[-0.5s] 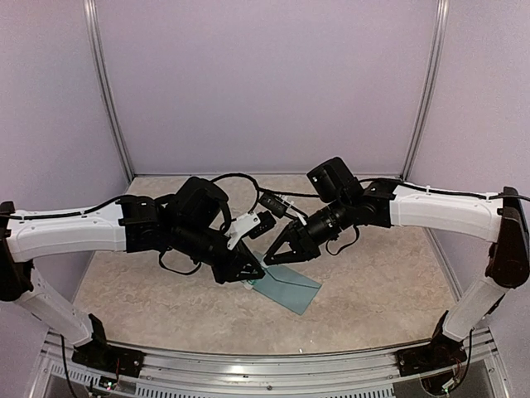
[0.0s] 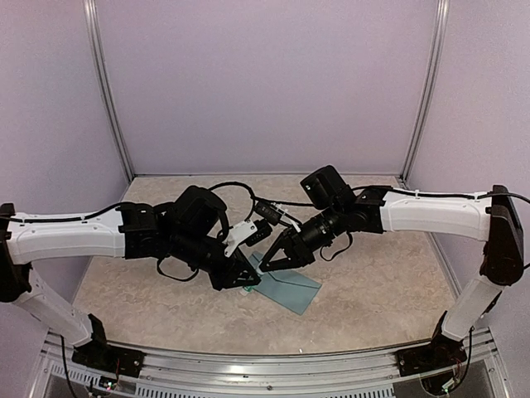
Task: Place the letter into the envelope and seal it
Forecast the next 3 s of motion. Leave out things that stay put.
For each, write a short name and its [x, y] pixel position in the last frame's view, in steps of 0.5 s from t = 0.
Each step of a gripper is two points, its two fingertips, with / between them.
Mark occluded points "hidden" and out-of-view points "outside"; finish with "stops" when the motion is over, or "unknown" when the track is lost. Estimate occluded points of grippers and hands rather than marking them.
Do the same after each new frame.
green and white glue stick: [253, 281] [287, 265] [320, 255] [325, 255] stops
robot's left gripper: [256, 273]/[259, 278] [256, 241]/[269, 262] [217, 210]/[238, 218] [207, 201]/[229, 204] [186, 193]/[210, 190] [110, 212]/[133, 200] [98, 220]/[124, 212]
robot's right gripper: [261, 271]/[261, 269] [278, 265]/[280, 263] [320, 246]/[324, 244] [320, 252]/[332, 245] [307, 241]/[333, 228] [368, 208]/[394, 209] [397, 213]/[424, 216]

